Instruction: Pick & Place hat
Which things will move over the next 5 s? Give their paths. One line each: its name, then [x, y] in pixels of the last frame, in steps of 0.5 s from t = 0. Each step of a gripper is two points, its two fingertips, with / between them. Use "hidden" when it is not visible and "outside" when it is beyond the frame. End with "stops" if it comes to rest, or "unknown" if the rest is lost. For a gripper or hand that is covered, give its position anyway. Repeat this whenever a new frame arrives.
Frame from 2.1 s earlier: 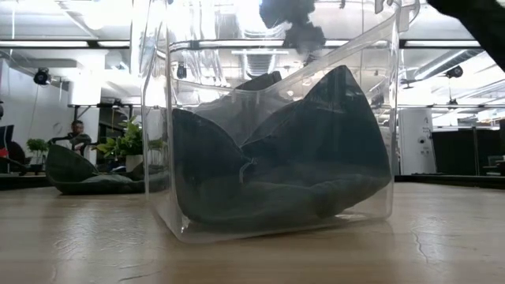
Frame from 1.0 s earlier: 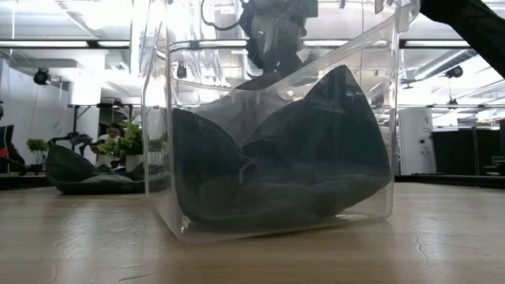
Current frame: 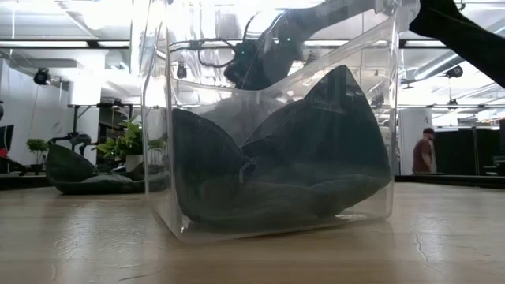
light gray fabric garment: hidden hidden hidden hidden hidden hidden hidden hidden hidden [363, 170] [361, 152]
robot's right gripper: [246, 129]/[246, 129] [236, 122]/[237, 123] [253, 77]/[259, 84] [305, 51]/[312, 56] [356, 80]/[374, 80] [344, 127]/[361, 130] [350, 170]/[366, 171] [344, 155]/[345, 155] [347, 157]/[347, 157] [345, 166]/[356, 169] [348, 156]/[348, 156]

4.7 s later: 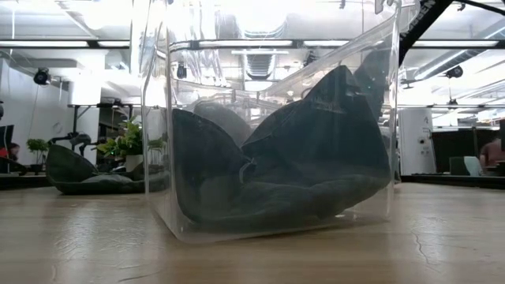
light gray fabric garment: [363, 170] [360, 140] [326, 71] [279, 57] [244, 81] [235, 111] [234, 122] [233, 124] stops
robot's left gripper: outside outside outside outside outside outside outside outside [164, 26]/[171, 20] [99, 96]/[121, 93] [62, 132]/[87, 134]
robot's right gripper: [347, 166]/[350, 167] [346, 132]/[346, 132] [327, 59]/[327, 59] [287, 28]/[287, 28] [240, 63]/[241, 63] [239, 93]/[239, 94] [230, 110]/[236, 116] [227, 61]/[239, 77] [244, 17]/[251, 34] [255, 9]/[260, 24] [256, 12]/[261, 26]

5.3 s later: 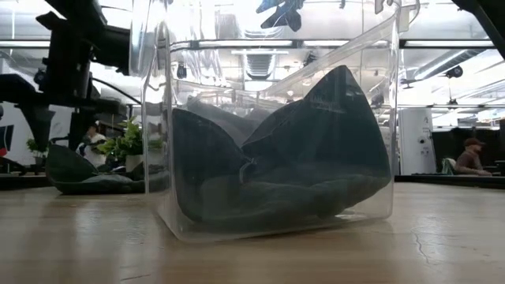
dark green padded bra: [104, 174] [106, 174] [106, 174] [100, 174] [95, 146] [98, 76] [109, 19] [148, 14] [186, 8] [204, 7] [208, 9]
robot's left gripper: [46, 145]/[73, 148] [47, 151]/[74, 154] [51, 161]/[79, 162] [62, 173]/[82, 172] [74, 157]/[75, 157] [70, 86]/[70, 86] [108, 18]/[108, 18] outside outside outside outside
robot's right gripper: [257, 12]/[261, 26] [257, 13]/[260, 26] [257, 13]/[260, 25] [257, 14]/[260, 26] [257, 14]/[260, 26] [256, 14]/[260, 26] outside/[247, 0] outside outside outside outside

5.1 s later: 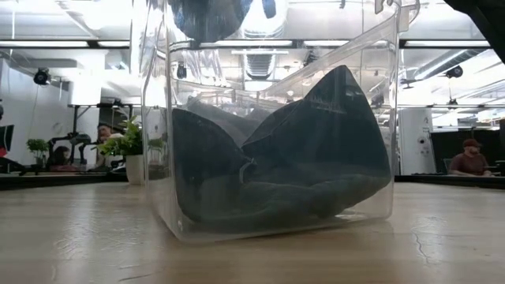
dark green padded bra: [209, 9] hidden hidden hidden [245, 16] [246, 28] [249, 43] [249, 47] [249, 51] stops
robot's right gripper: outside [239, 1]/[239, 1] outside outside [265, 9]/[266, 10] [253, 21]/[257, 26] outside/[260, 20] outside/[291, 29] [259, 16]/[259, 16] outside outside

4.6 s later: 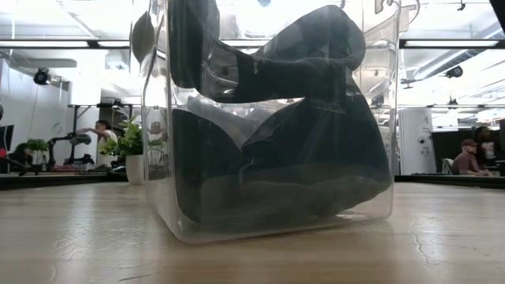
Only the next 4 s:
robot's left gripper: outside outside outside outside [137, 21]/[137, 21] [125, 18]/[125, 18] [119, 50]/[119, 50] [125, 68]/[125, 68] [126, 69]/[126, 69]
robot's right gripper: outside outside [309, 23]/[309, 23] [332, 20]/[332, 20] [358, 58]/[358, 58] [364, 56]/[364, 56] [373, 68]/[373, 68] [376, 76]/[376, 76] [377, 77]/[377, 77]

